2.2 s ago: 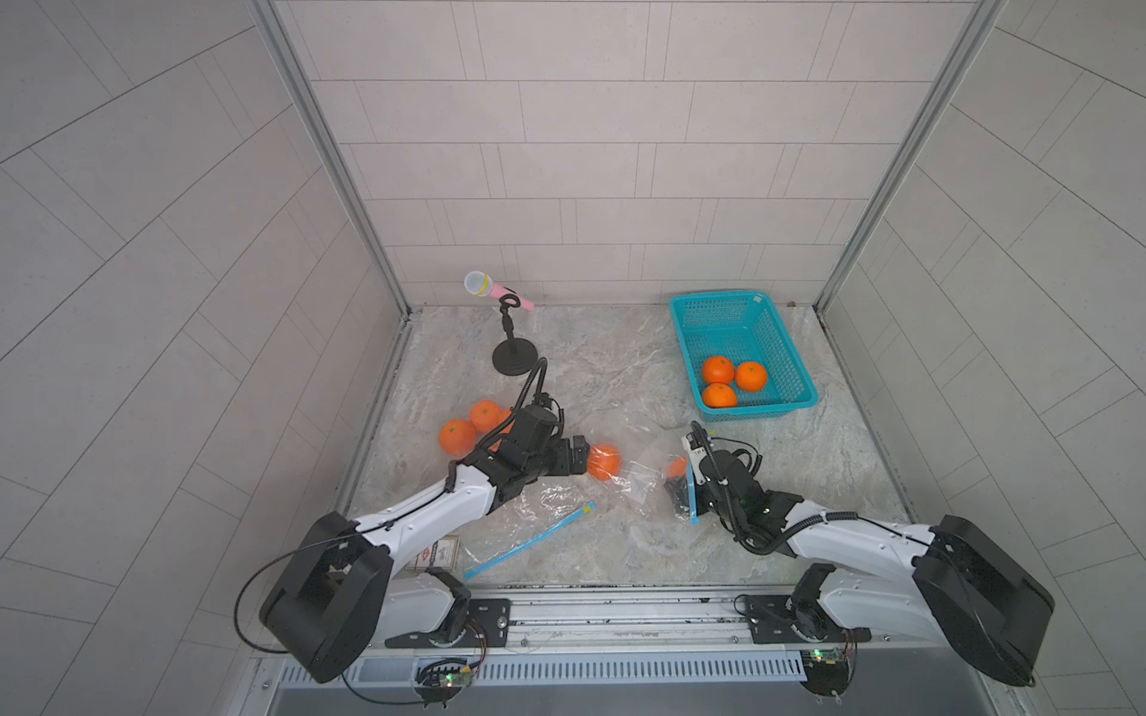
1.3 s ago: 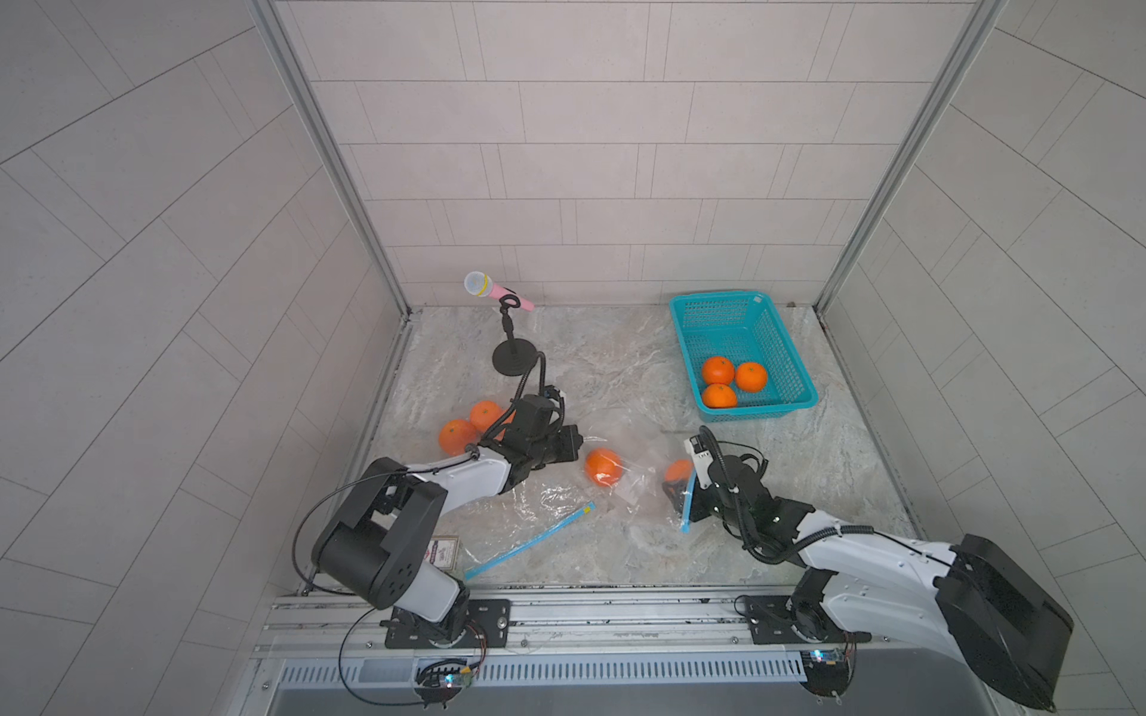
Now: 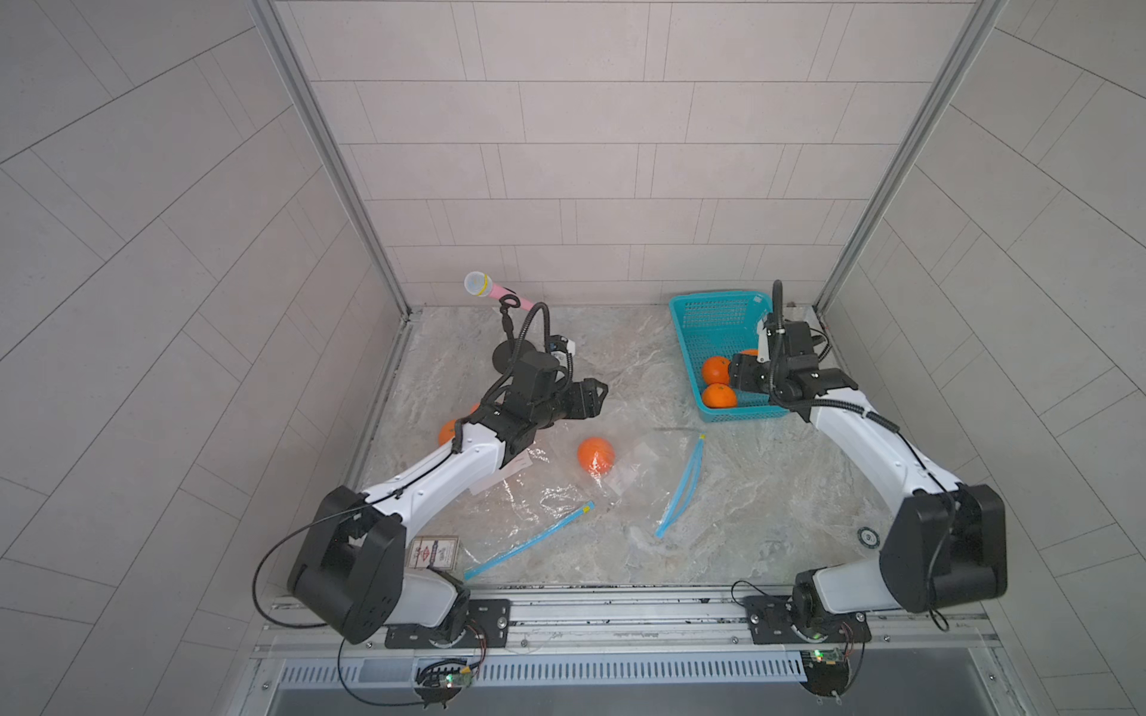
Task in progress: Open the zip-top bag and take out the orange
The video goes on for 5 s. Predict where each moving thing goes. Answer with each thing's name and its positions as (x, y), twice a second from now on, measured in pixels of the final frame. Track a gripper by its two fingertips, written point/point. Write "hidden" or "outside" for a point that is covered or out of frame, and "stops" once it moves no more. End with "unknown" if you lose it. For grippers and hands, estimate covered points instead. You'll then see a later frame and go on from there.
orange: (748, 363) (746, 373) (744, 383) (743, 394) (743, 403) stops
orange: (596, 456) (596, 456) (596, 456) (596, 456) (597, 458) (600, 463) (603, 467) (613, 465) (627, 465) (663, 472) (679, 475)
left gripper: (607, 385)/(605, 394) (621, 397)/(619, 405) (635, 409)/(634, 416) (622, 425)/(620, 434) (595, 442)/(593, 452) (591, 449)/(589, 458) (593, 456)/(591, 465) (600, 456)/(598, 465) (607, 443)/(605, 452) (614, 425)/(612, 434) (609, 422)/(608, 431)
right gripper: (732, 372)/(745, 356) (731, 381)/(743, 364) (729, 390)/(742, 373) (710, 438)/(727, 423) (683, 499)/(703, 486) (663, 501)/(680, 480) (620, 490)/(641, 473) (606, 483)/(628, 464) (615, 480)/(639, 464) (652, 487)/(675, 469) (667, 492)/(689, 473)

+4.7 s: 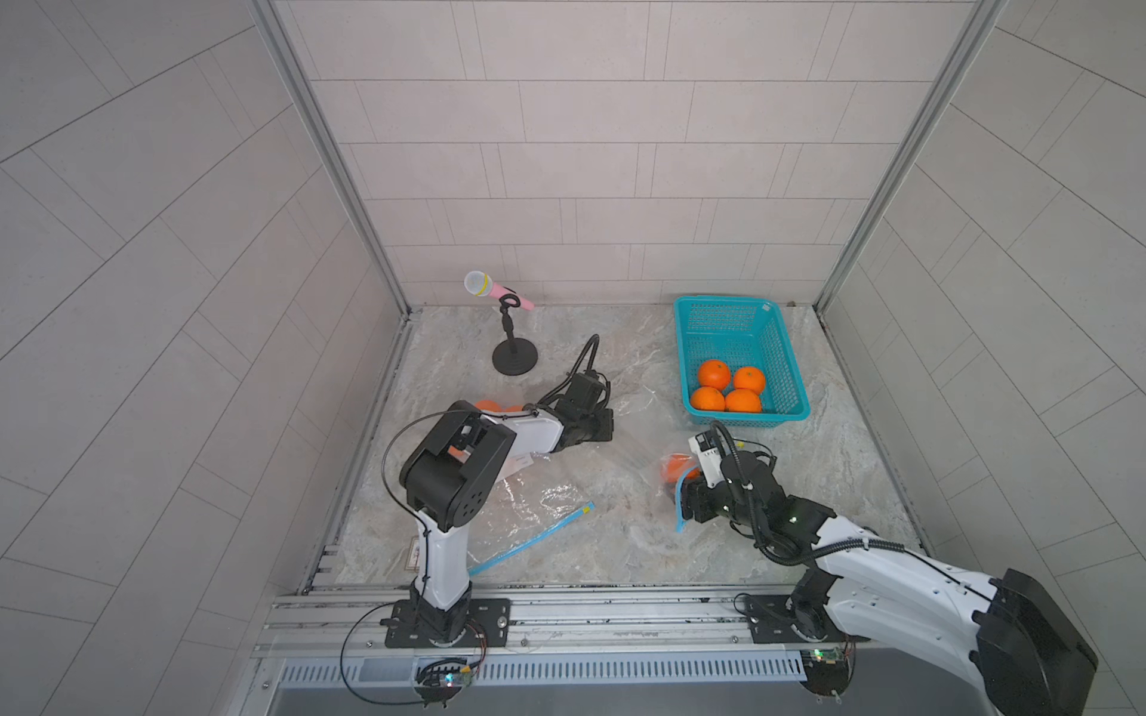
orange: (680, 471) (677, 478) (673, 474) (682, 464) (680, 474) (680, 480) (685, 486) (691, 487) (701, 481) (714, 468) (724, 426)
clear zip-top bag with blue seal: (645, 462) (645, 465) (646, 467) (650, 458) (647, 460) (651, 466) (663, 477) (668, 476) (672, 472) (677, 466) (668, 459)
left gripper: (612, 422)/(611, 431) (605, 422)/(605, 431) (616, 442)/(614, 449) (599, 431)/(599, 440) (596, 426)/(596, 435) (615, 428)/(613, 437) (652, 456)/(650, 464) (648, 442)/(647, 449) (638, 429)/(637, 436) (629, 423)/(627, 430) (611, 407)/(610, 415)
right gripper: (670, 489)/(691, 469) (664, 496)/(688, 476) (661, 490)/(686, 473) (668, 481)/(694, 464) (668, 492)/(691, 472) (670, 498)/(693, 478) (676, 504)/(698, 484) (682, 505)/(704, 485) (692, 499)/(712, 479) (705, 486)/(721, 466) (711, 442)/(728, 423)

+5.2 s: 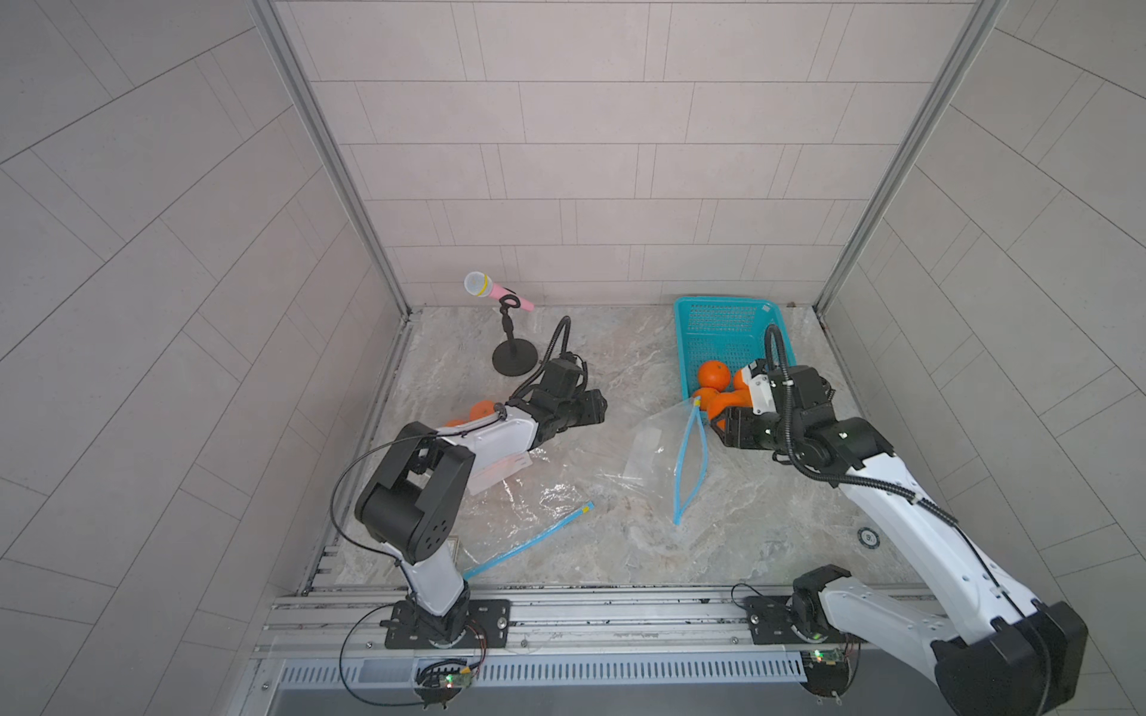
orange: (727, 412) (736, 335) (732, 338) (727, 349) (707, 347) stops
clear zip-top bag with blue seal: (664, 456) (664, 456) (664, 456) (664, 456) (664, 456) (649, 445) (622, 416) (607, 393) (625, 405) stops
left gripper: (605, 401)/(603, 410) (652, 360)/(650, 369) (659, 367)/(657, 374) (648, 379)/(646, 387) (577, 451)/(575, 462) (553, 471)/(552, 483) (550, 485)/(549, 495) (564, 475)/(562, 486) (586, 462)/(584, 473) (630, 421)/(628, 430) (586, 462)/(584, 473)
right gripper: (713, 426)/(731, 408) (725, 344)/(738, 322) (718, 338)/(732, 320) (713, 349)/(727, 331) (664, 412)/(679, 397) (642, 468)/(652, 456) (620, 428)/(627, 420) (610, 397)/(617, 389) (620, 415)/(627, 402) (648, 431)/(655, 422) (621, 493)/(627, 485)

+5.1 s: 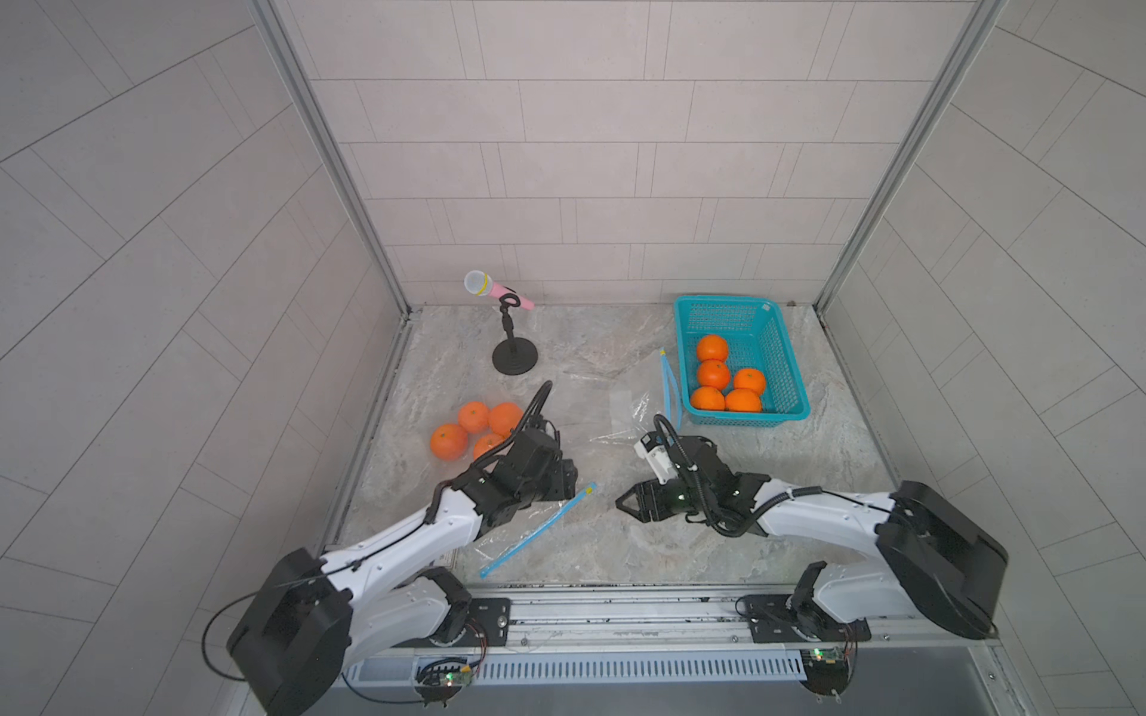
left gripper: (577, 471)/(575, 482) (564, 499)/(560, 512) (584, 498)/(580, 511) (585, 485)/(585, 499) (584, 482)/(585, 494) (570, 471)/(573, 487) (559, 467)/(561, 483) (559, 472)/(555, 488) (562, 474)/(553, 493) (561, 479)/(552, 499) (566, 485)/(557, 503)
right gripper: (616, 505)/(621, 498) (586, 482)/(589, 476) (588, 484)/(591, 480) (591, 486)/(592, 481) (587, 480)/(589, 476) (583, 487)/(586, 481) stops

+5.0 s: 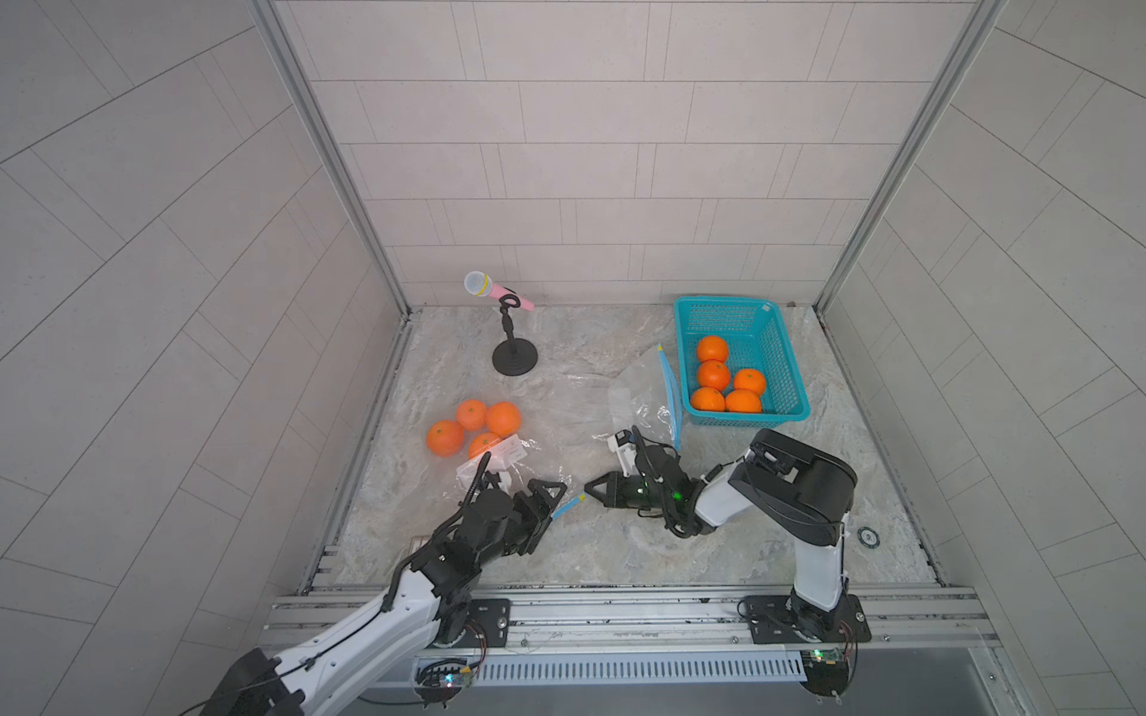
left gripper: (566, 485)/(557, 503) (569, 487)/(564, 499) (571, 483)/(567, 494) (573, 479)/(571, 488) (572, 480)/(572, 487) (576, 480)/(575, 488) (578, 479)/(577, 488) (577, 478)/(576, 486) (576, 479)/(576, 487) (579, 483)/(579, 490) (582, 487)/(582, 494)
right gripper: (584, 489)/(585, 483) (577, 485)/(580, 480) (575, 481)/(578, 476) (573, 477)/(575, 473) (578, 480)/(580, 477) (578, 483)/(581, 479) (578, 483)/(582, 479) (583, 477)/(586, 473) (585, 472)/(587, 466) (573, 474)/(577, 467) (562, 476)/(568, 469)

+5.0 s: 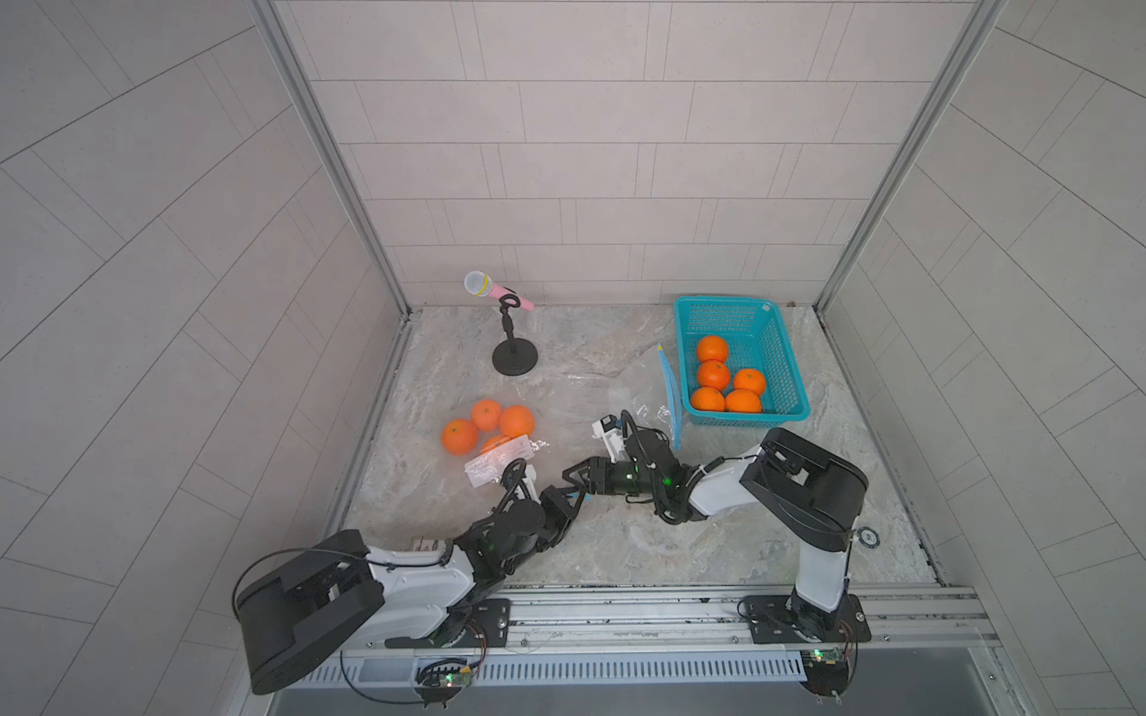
right gripper: (562, 476)/(568, 469) (565, 473)/(569, 468) (574, 476)/(575, 471) (583, 485)/(585, 480) (580, 487)/(582, 483) (581, 486)/(583, 482) (582, 485)/(584, 482) (583, 485)/(585, 482) (584, 485)/(585, 482) (584, 485)/(585, 482) (596, 483)/(598, 480)

